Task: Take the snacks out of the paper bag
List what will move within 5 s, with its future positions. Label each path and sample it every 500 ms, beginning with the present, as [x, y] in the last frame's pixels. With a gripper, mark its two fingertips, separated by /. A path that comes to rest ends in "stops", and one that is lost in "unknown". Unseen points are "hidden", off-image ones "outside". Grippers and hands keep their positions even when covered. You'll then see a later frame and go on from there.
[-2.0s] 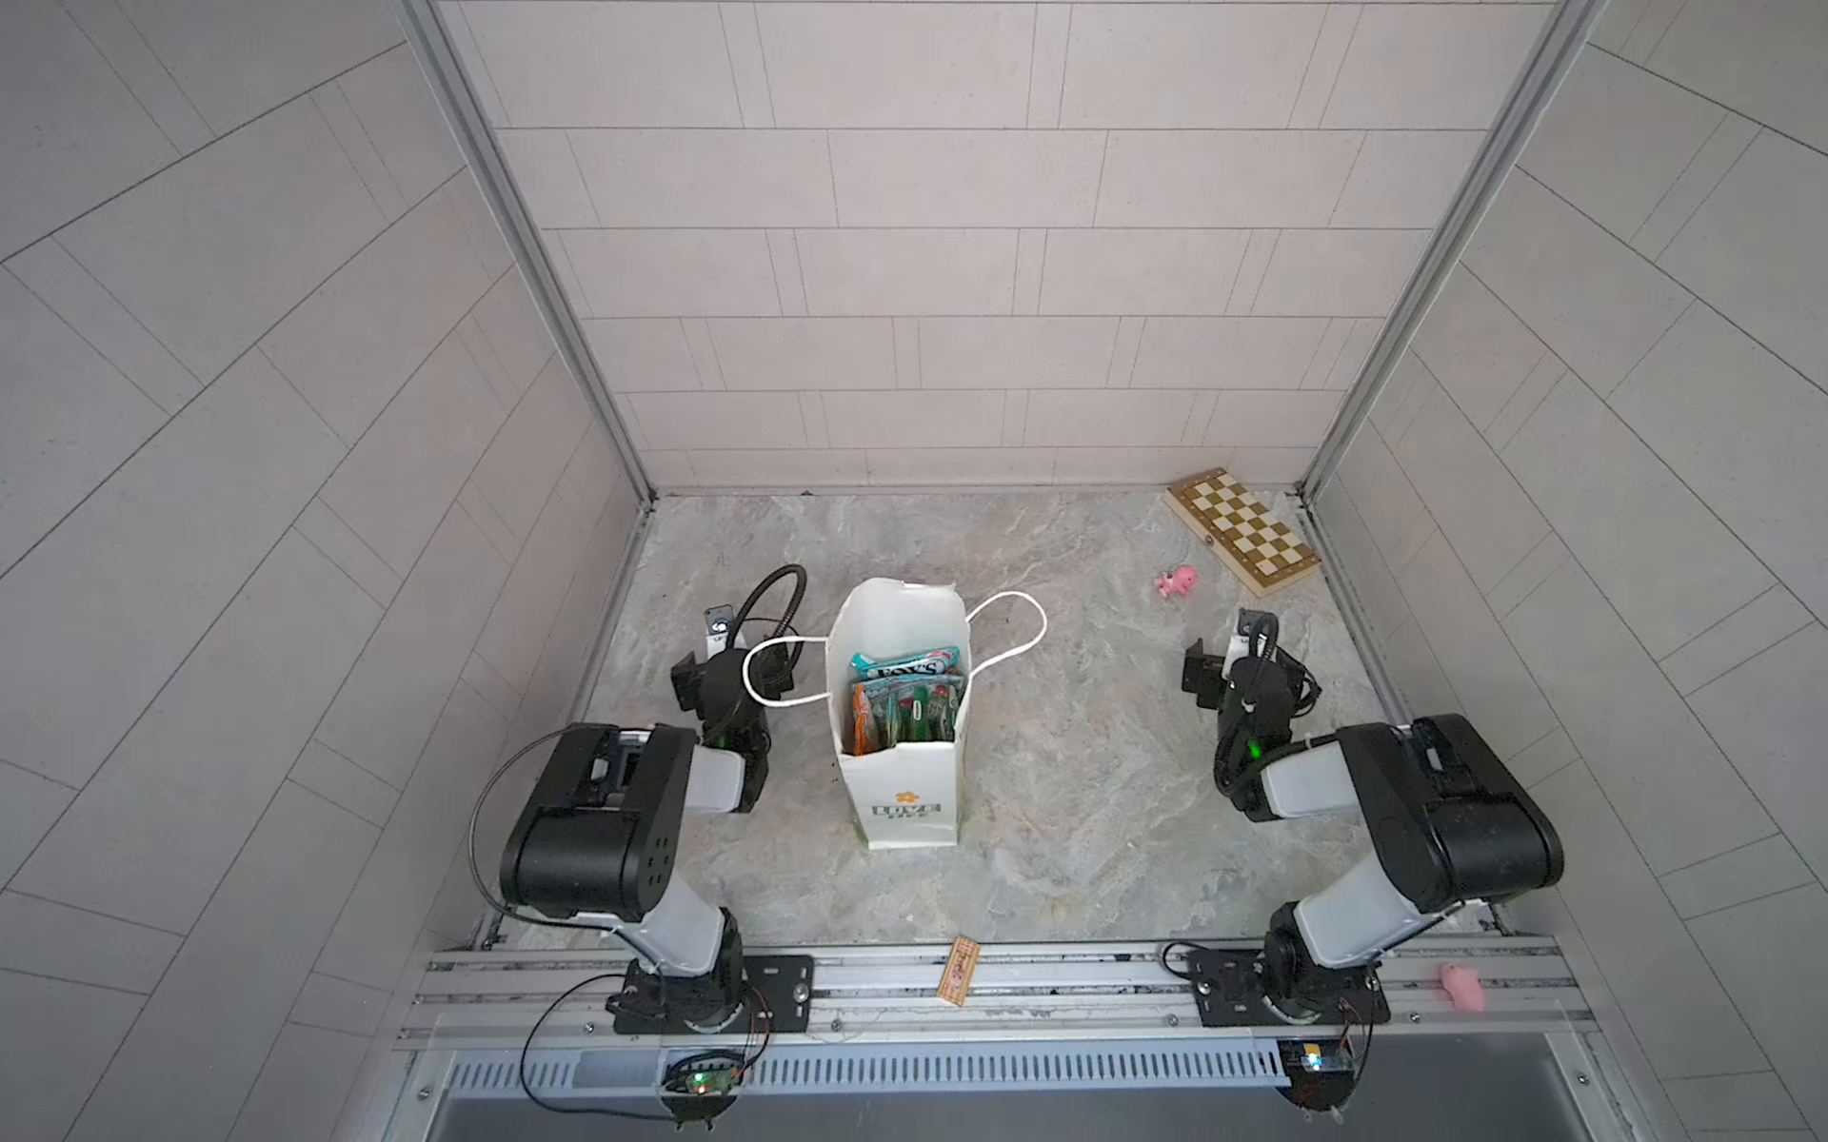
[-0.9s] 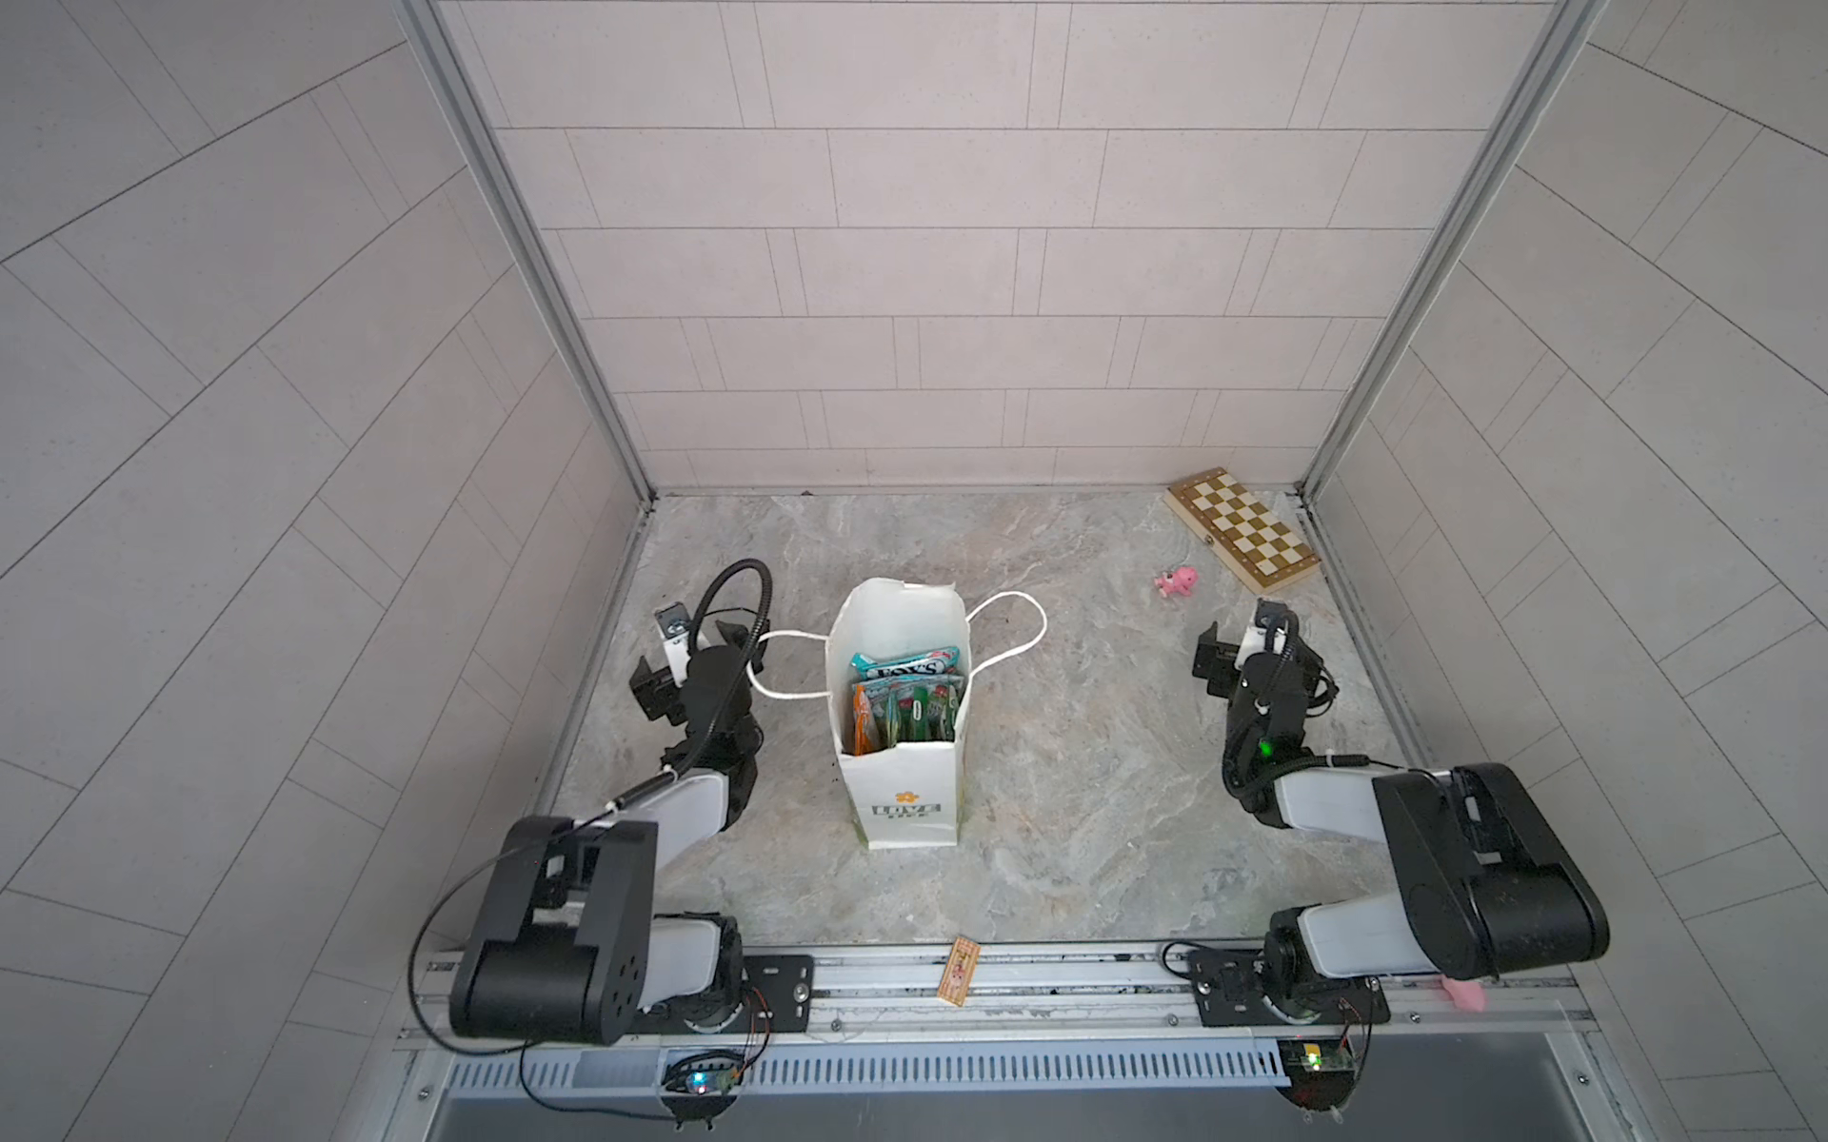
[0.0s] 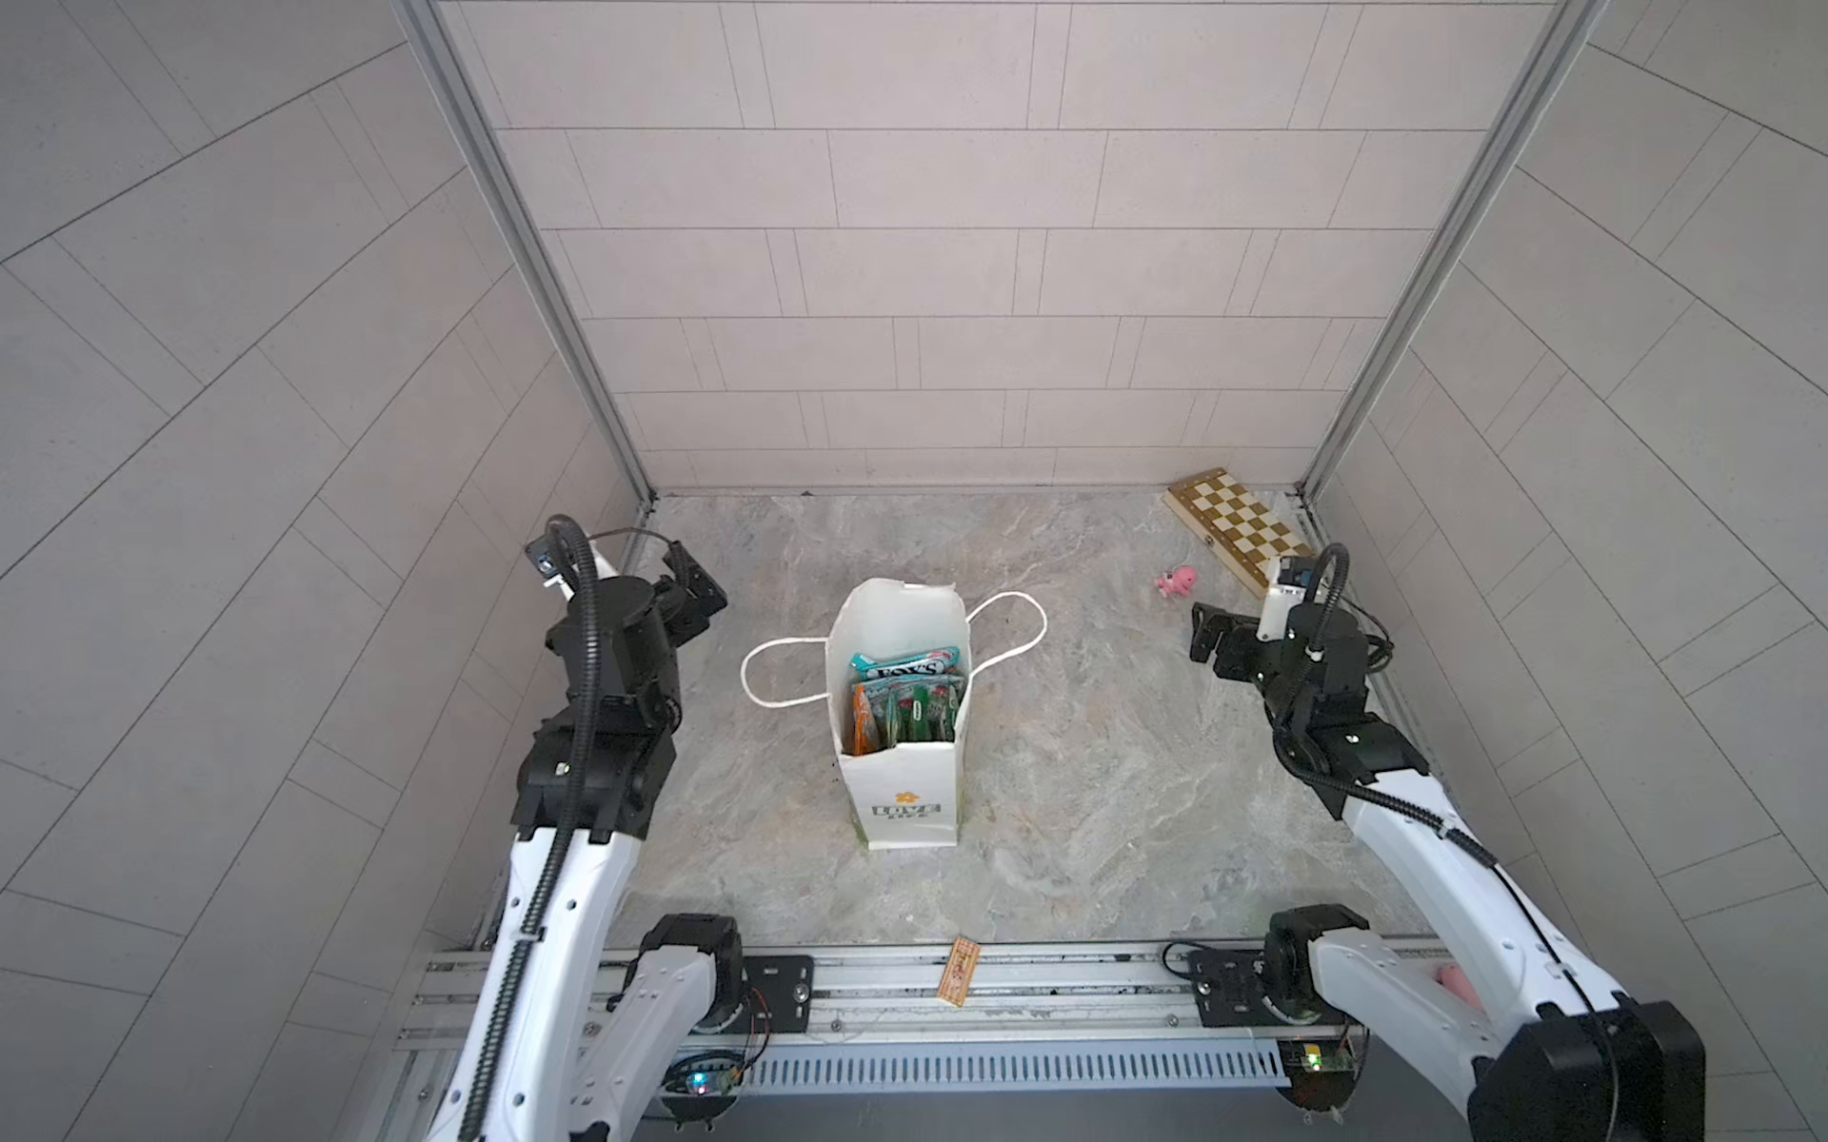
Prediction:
white paper bag: [903, 717] [903, 717] [903, 717] [903, 716] [901, 712] [882, 688] [862, 641] [851, 592] [866, 604] [883, 641] [888, 655]
teal candy packet: [903, 677] [903, 677] [903, 677] [903, 677] [903, 675] [903, 654] [890, 609] [879, 568] [895, 587] [901, 611] [903, 620]
teal candy packet: [905, 694] [905, 694] [905, 694] [905, 694] [905, 689] [900, 668] [881, 620] [868, 577] [884, 596] [892, 620] [894, 628]
orange candy packet: [863, 725] [863, 725] [863, 725] [863, 725] [865, 717] [853, 681] [830, 633] [817, 586] [833, 595] [855, 616] [864, 624]
green candy packet: [920, 722] [920, 722] [920, 722] [920, 722] [918, 718] [894, 694] [865, 648] [846, 605] [857, 640] [872, 659] [878, 667]
left gripper: [663, 557]/[677, 540] [756, 616]/[778, 599] [788, 672]/[799, 631] [784, 644]/[795, 622] [807, 591]/[812, 579] [826, 543]/[831, 534] [841, 506]/[846, 498] [861, 484]/[865, 476] [895, 510]/[897, 501] [926, 545]/[929, 536] [935, 557]/[938, 549]
right gripper: [1191, 654]/[1194, 605] [1176, 680]/[1163, 627] [1168, 688]/[1150, 637] [1151, 697]/[1131, 646] [1071, 745]/[1039, 703] [978, 748]/[946, 710] [930, 720]/[903, 682] [902, 686]/[879, 647] [978, 708]/[956, 666] [1011, 706]/[978, 657] [977, 714]/[937, 666]

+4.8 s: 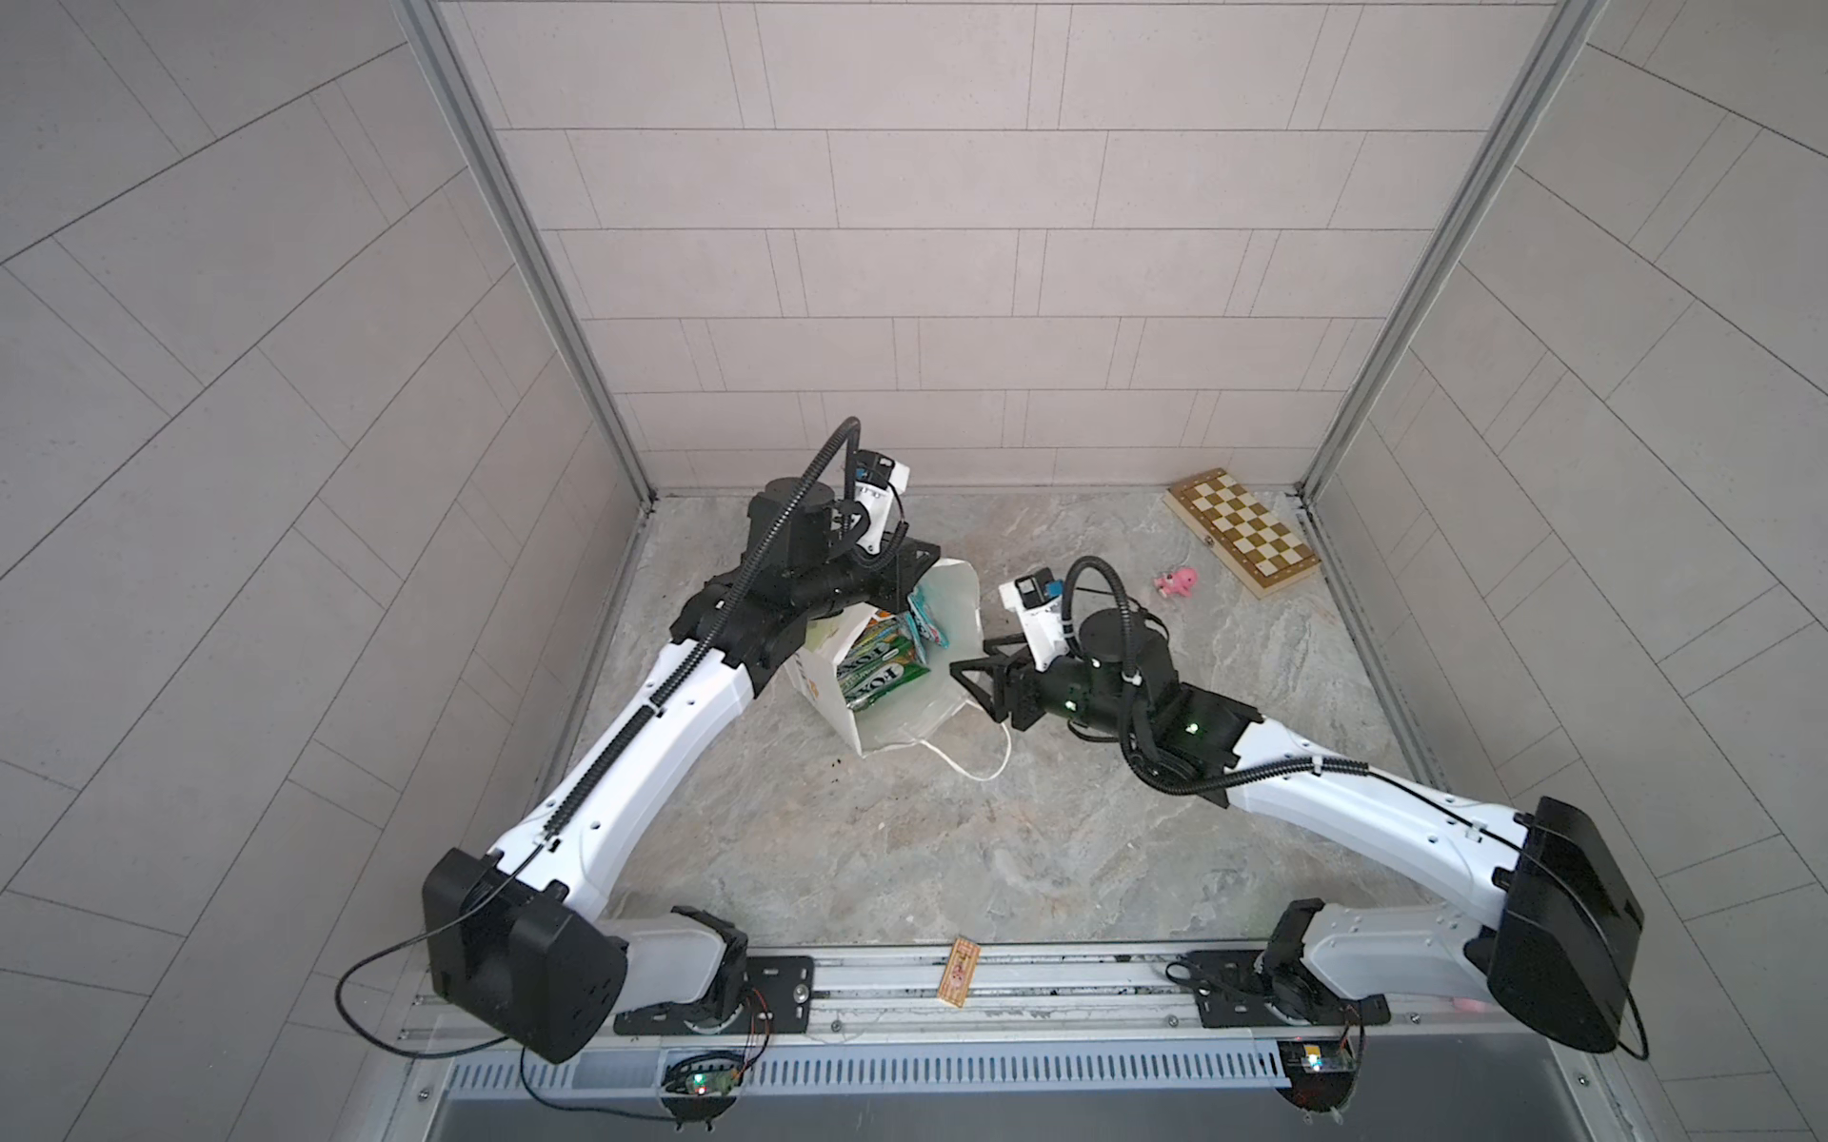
teal candy packet: [903, 620] [903, 621] [903, 622] [903, 622] hidden hidden hidden hidden hidden [929, 626] [957, 615]
right gripper: [994, 717]/[948, 668] [951, 711]/[920, 664] [910, 705]/[893, 660] [897, 707]/[878, 664] [906, 686]/[888, 648] [903, 668]/[891, 637] [894, 653]/[891, 636] [905, 652]/[905, 641] [927, 658]/[927, 647] [953, 659]/[953, 648] [999, 642]/[999, 630]

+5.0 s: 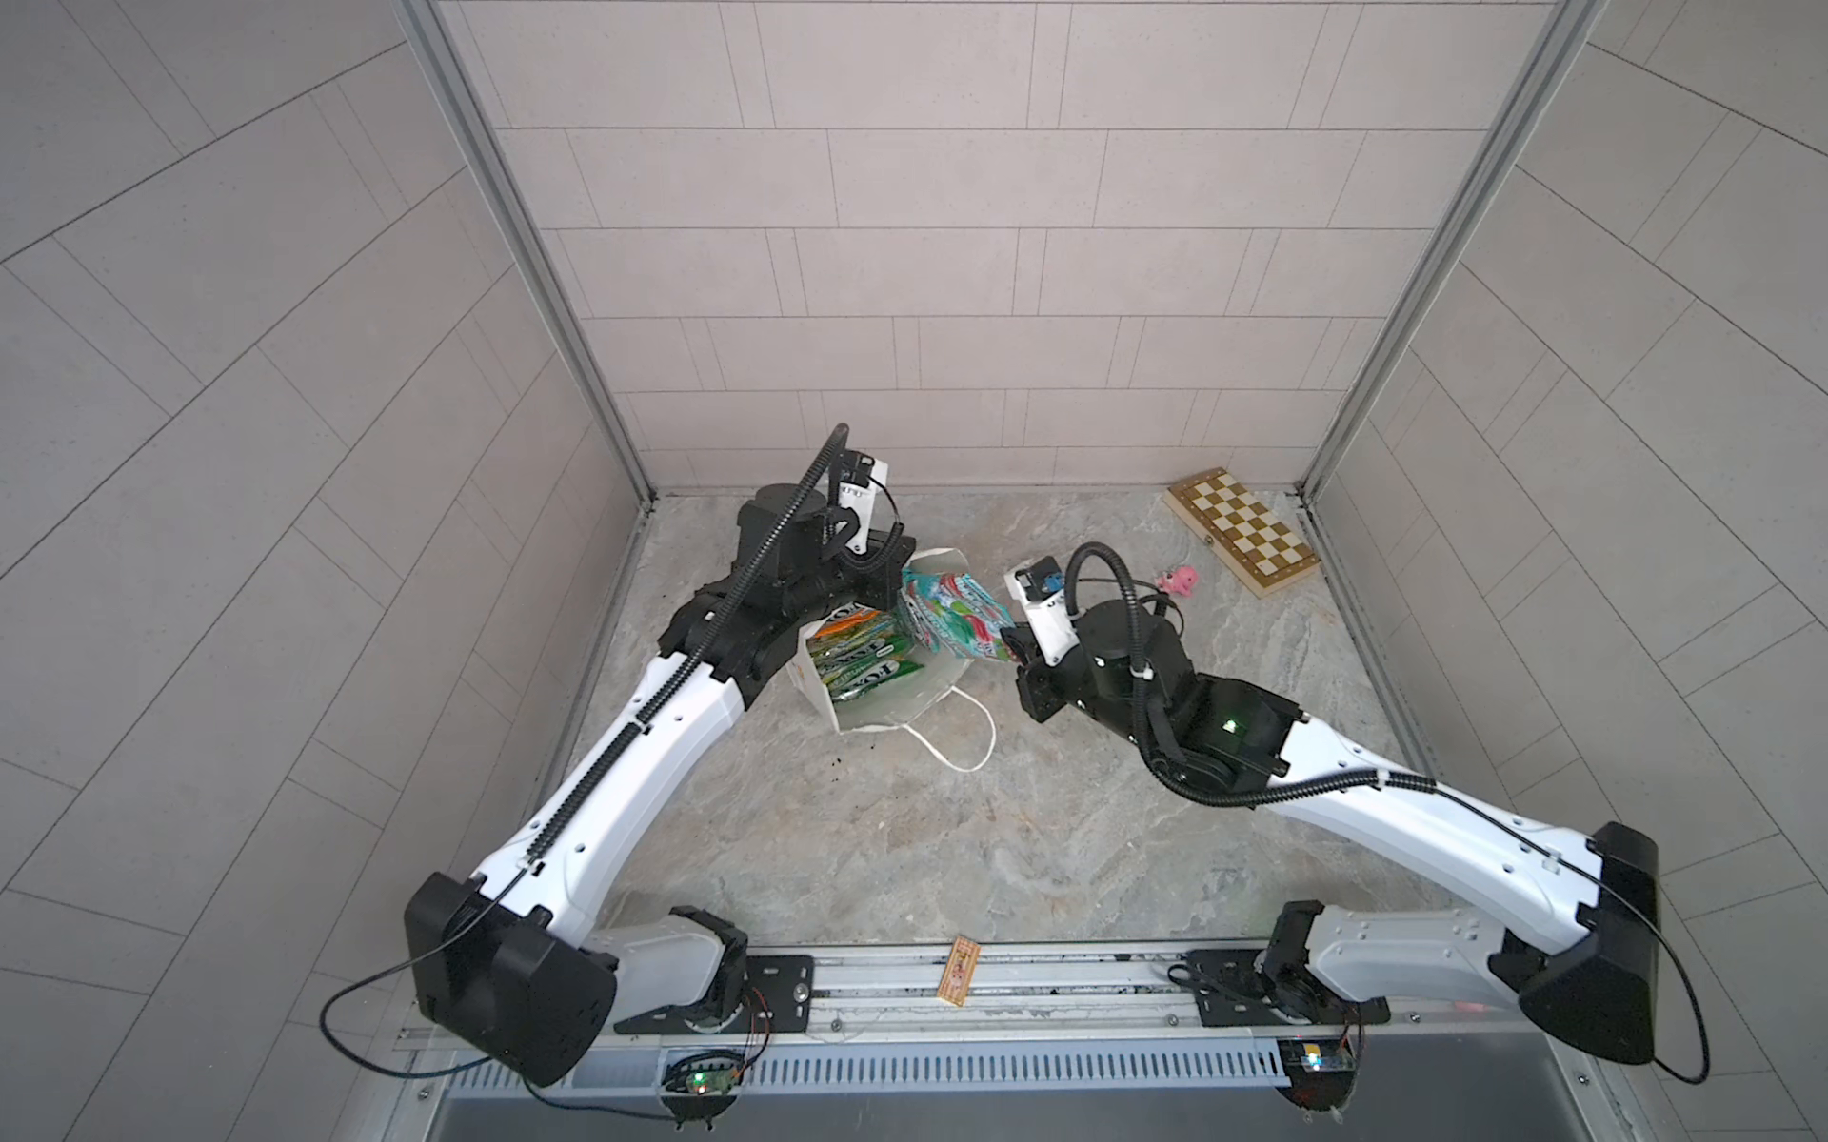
teal candy packet: [960, 614] [1047, 621] [1078, 629] [1024, 629] [1029, 616] [1034, 603] stops
left gripper: [914, 548]/[917, 540] [924, 555]/[927, 546] [932, 561]/[935, 552] [935, 563]/[938, 554] stops
right gripper: [1002, 640]/[1002, 628] [1088, 634]/[1090, 623] [1117, 630]/[1119, 619] [1060, 622]/[1059, 608] [1070, 610]/[1068, 589] [1081, 599]/[1076, 571] [1079, 617]/[1062, 580] [1031, 675]/[998, 630] [968, 730]/[926, 683] [926, 738]/[886, 694] [902, 730]/[869, 691]

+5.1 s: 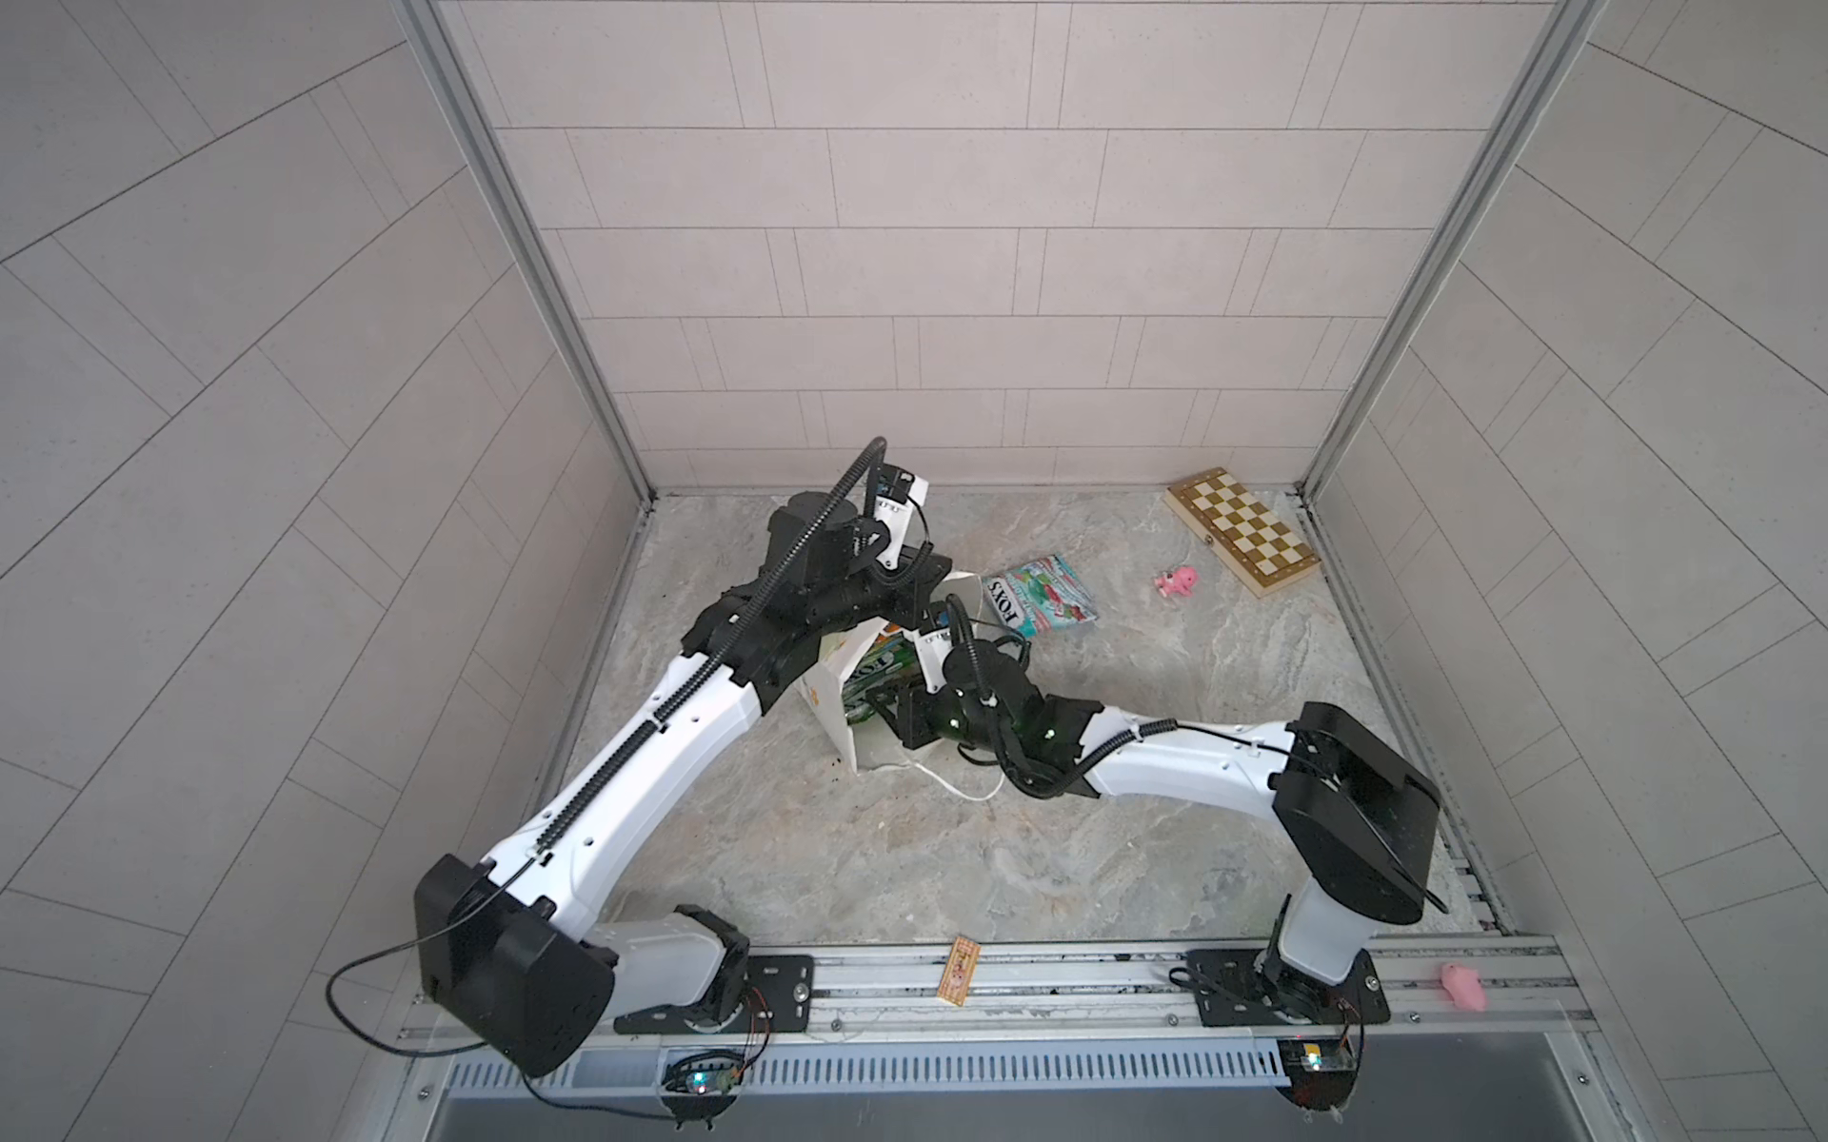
teal candy packet: hidden hidden hidden hidden hidden hidden hidden [937, 636] [975, 634] [1052, 632] [1117, 631]
right gripper: [897, 728]/[865, 691] [891, 711]/[874, 674] [908, 694]/[894, 657] [897, 685]/[888, 651] [885, 677]/[883, 651] [885, 667]/[885, 653] [912, 669]/[912, 657] [948, 670]/[948, 659] [997, 666]/[997, 654] [1083, 653]/[1084, 641] [1153, 643]/[1155, 632]

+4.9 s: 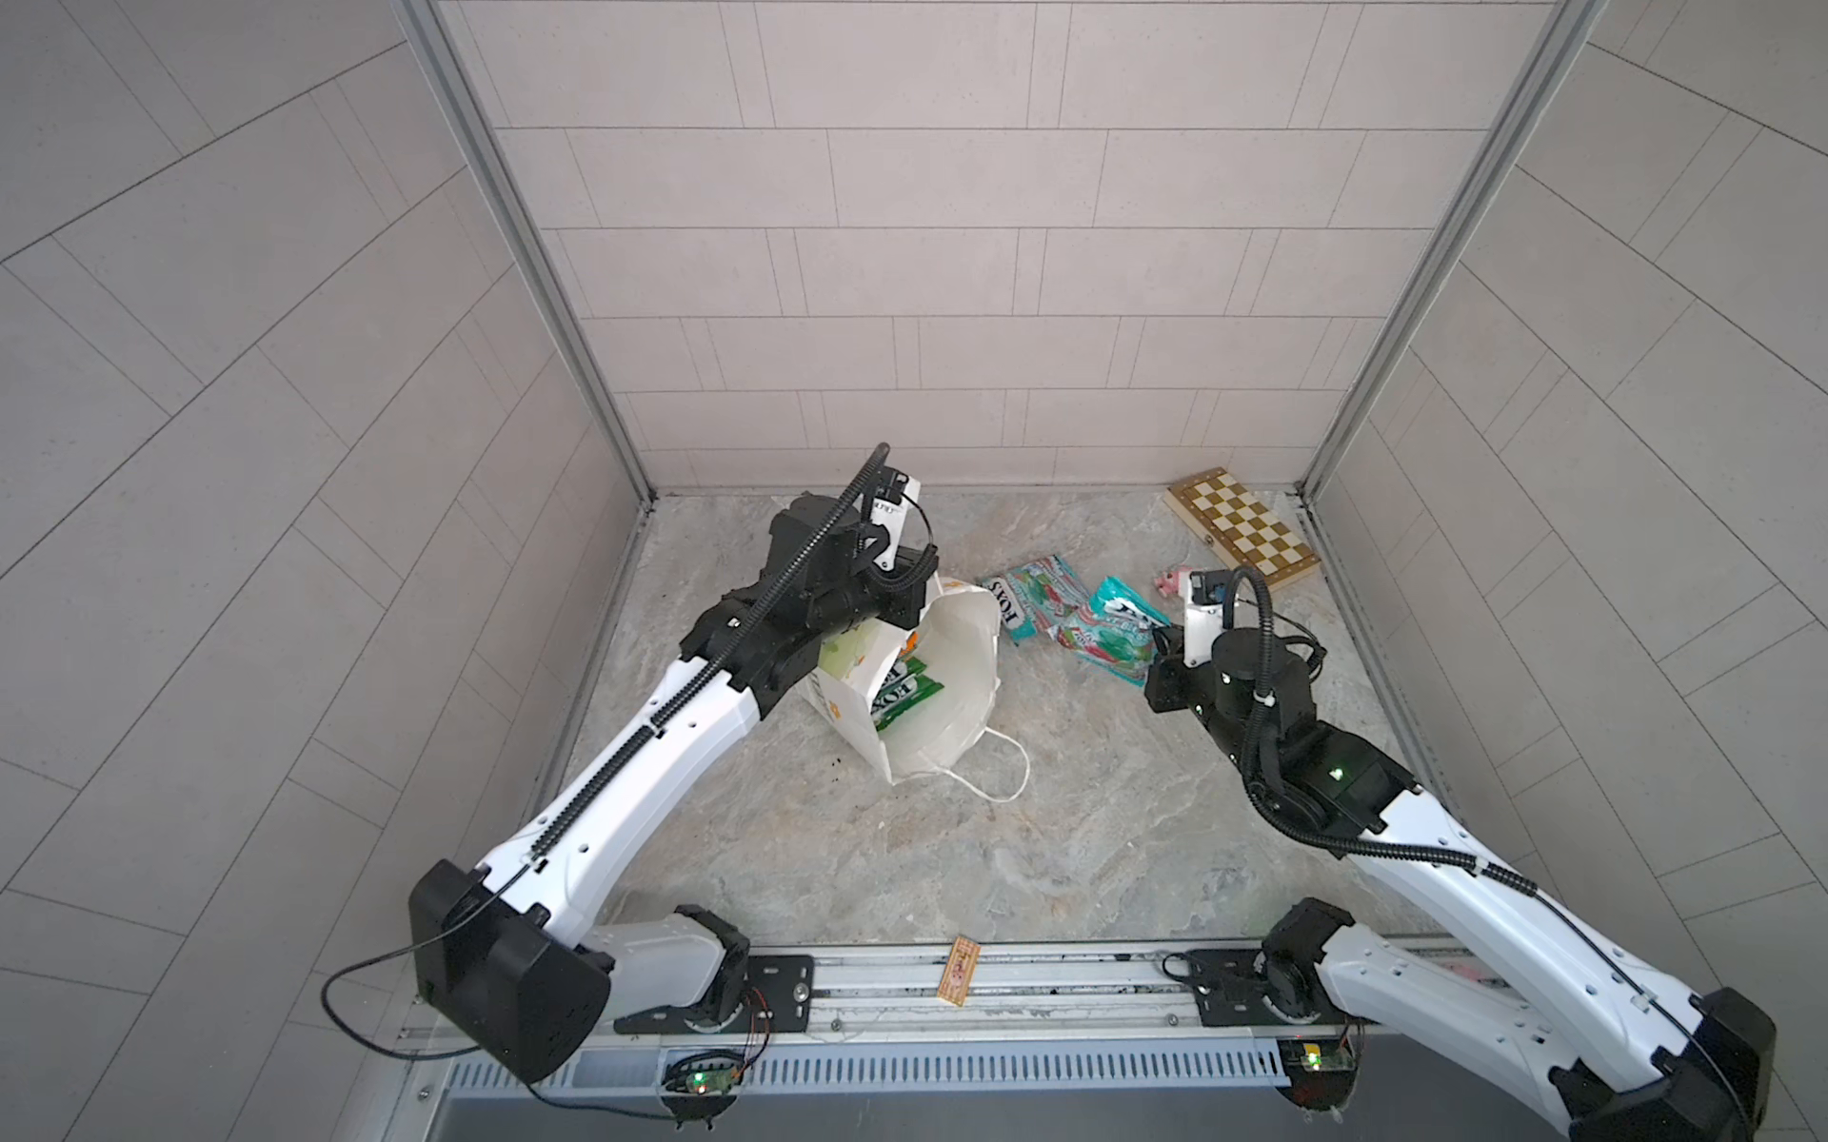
teal candy packet: [1114, 631] [1127, 631] [1140, 641] [1151, 650] stops
right gripper: [1151, 642]/[1154, 631] [1159, 647]/[1161, 636] [1166, 662]/[1168, 650] [1171, 671]/[1174, 660] [1182, 671]/[1187, 651] [1183, 665]/[1174, 628] [1094, 711]/[1057, 662] [994, 748]/[951, 711] [963, 735]/[928, 699] [933, 722]/[904, 686] [908, 710]/[886, 676]

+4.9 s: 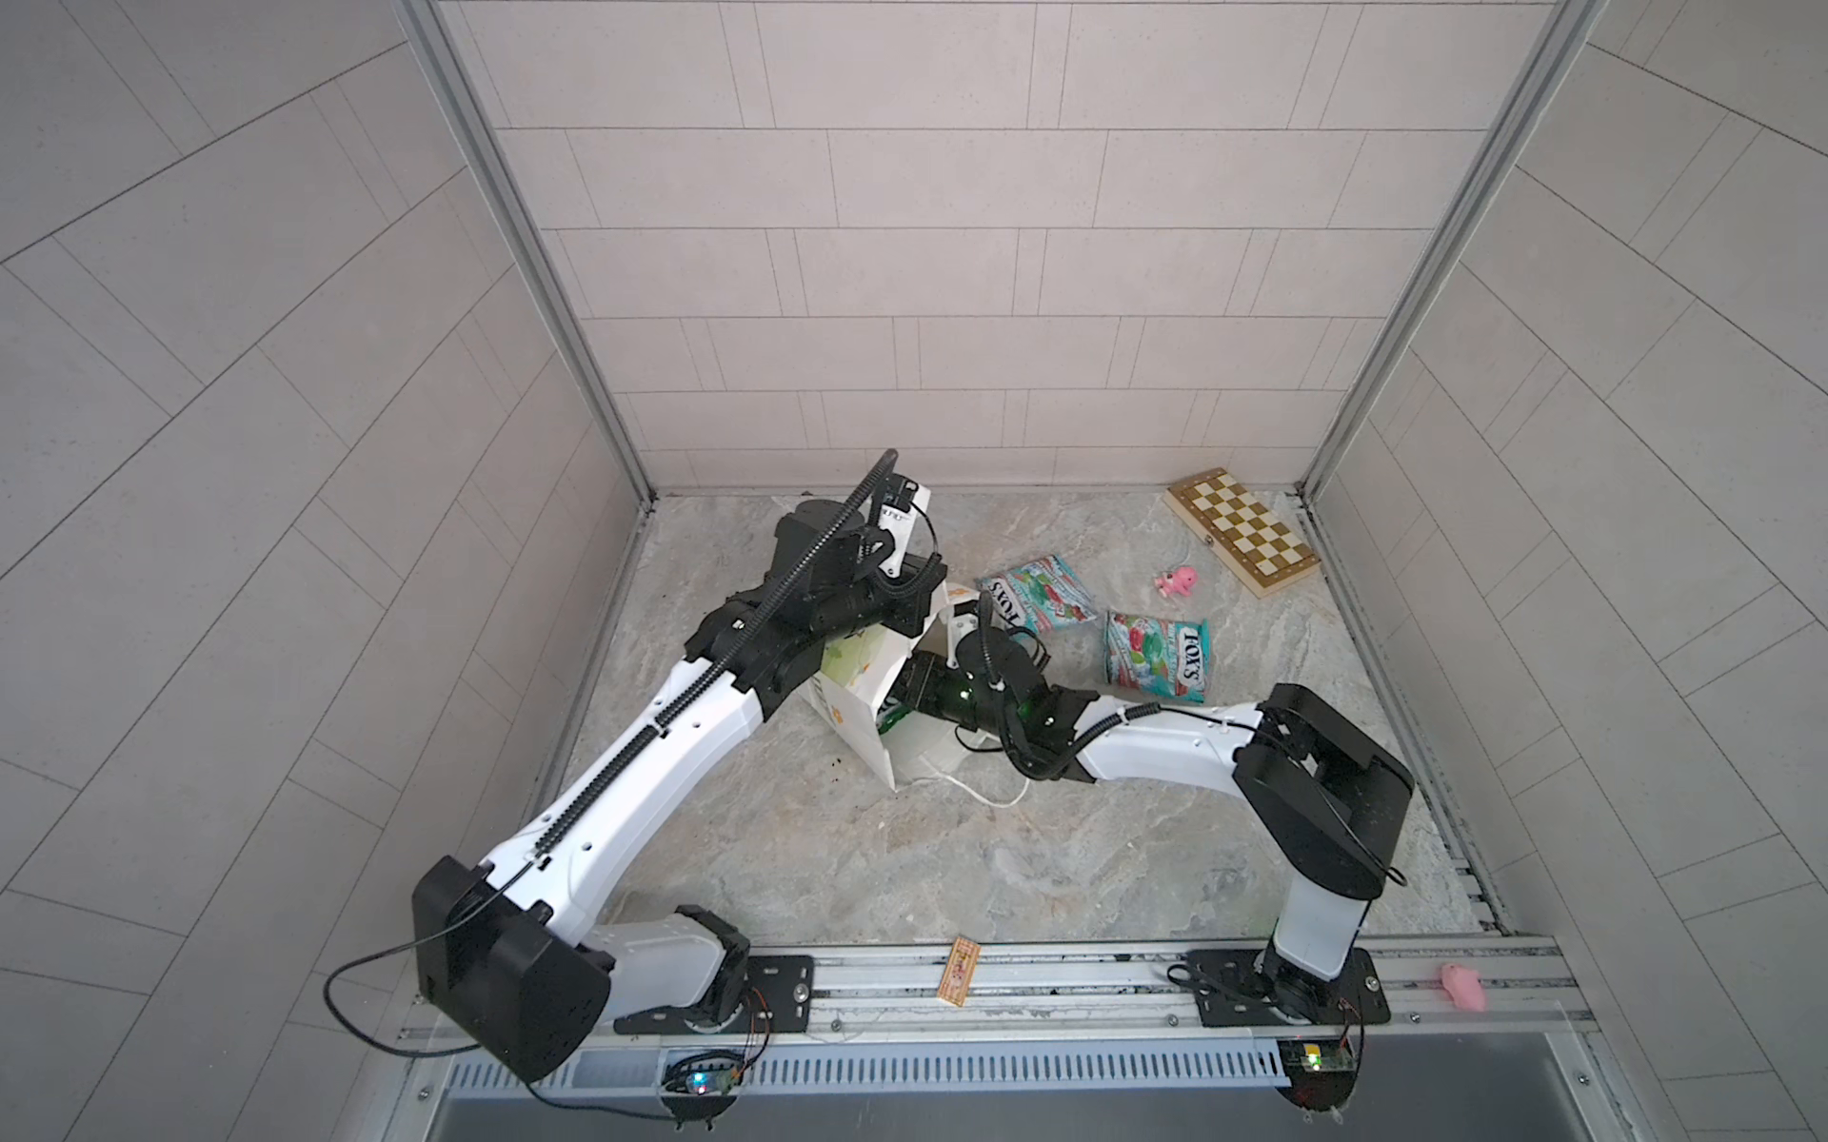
orange candy packet: hidden hidden hidden hidden hidden [931, 659] [961, 667] [997, 674] [1072, 664] [1107, 675] [1069, 681]
right gripper: [908, 711]/[885, 677] [908, 707]/[887, 672] [908, 702]/[888, 668] [894, 679]/[888, 668] [912, 672]/[910, 661] [939, 669]/[939, 658] [973, 672]/[973, 661] [1009, 671]/[1009, 660] [1080, 655]/[1080, 643] [1111, 669]/[1111, 658] [1072, 674]/[1072, 663]

